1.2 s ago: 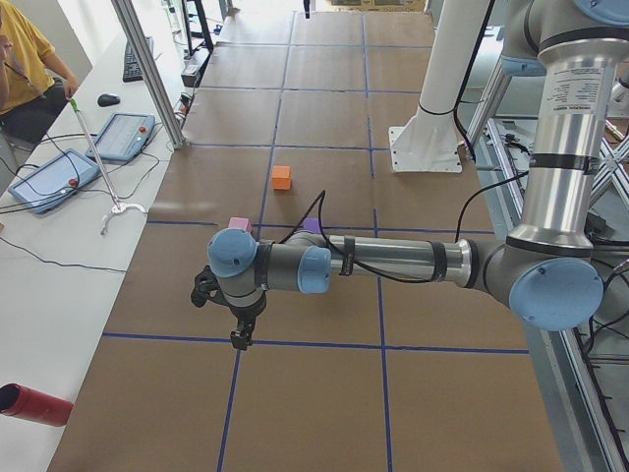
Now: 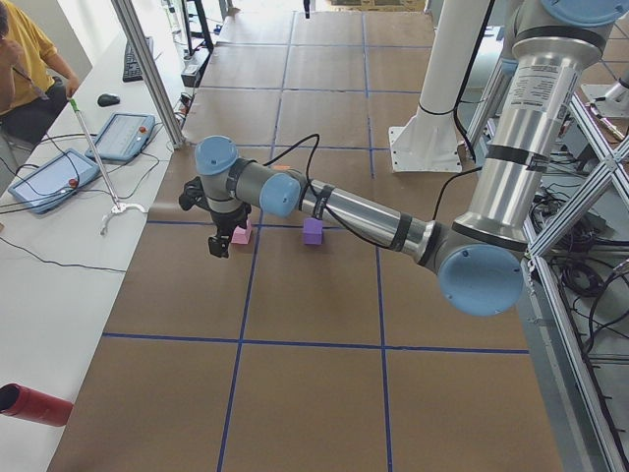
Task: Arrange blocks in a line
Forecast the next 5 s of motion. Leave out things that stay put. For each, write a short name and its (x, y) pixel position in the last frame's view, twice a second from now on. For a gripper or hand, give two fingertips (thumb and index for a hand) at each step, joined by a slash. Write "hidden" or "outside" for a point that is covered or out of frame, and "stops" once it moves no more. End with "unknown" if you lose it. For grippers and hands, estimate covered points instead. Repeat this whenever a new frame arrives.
orange block: (281, 177) (281, 177) (281, 177) (281, 177) (278, 178) (275, 178) (272, 190) (271, 217) (274, 224) stops
left gripper: (223, 257)/(214, 254) (240, 231)/(234, 227) (257, 205)/(255, 200) (274, 180)/(274, 174) (275, 183)/(275, 176) (275, 186)/(275, 177) (274, 198)/(274, 189) (272, 225)/(271, 215) (272, 232)/(271, 222) (266, 234)/(266, 226) (251, 246)/(251, 240)
hand on the left: (22, 52)/(22, 63) (35, 72)/(36, 80) (48, 91)/(49, 98) (61, 110)/(63, 115) (58, 117)/(60, 122) (54, 124)/(56, 128) (52, 129)/(54, 133) outside outside outside outside

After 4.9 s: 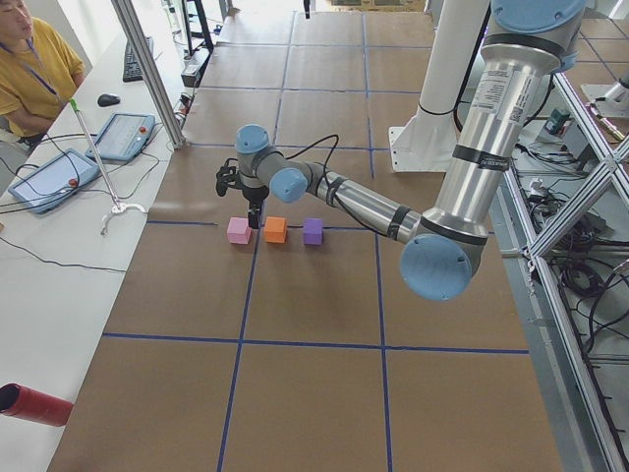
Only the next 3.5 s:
left gripper: (254, 229)/(254, 223) (244, 290)/(243, 285) (237, 345)/(235, 340) (246, 348)/(243, 344) (247, 349)/(244, 345) stops
hand on the left: outside outside outside outside outside (56, 84)/(61, 90) (61, 88)/(67, 96) (70, 94)/(77, 105)

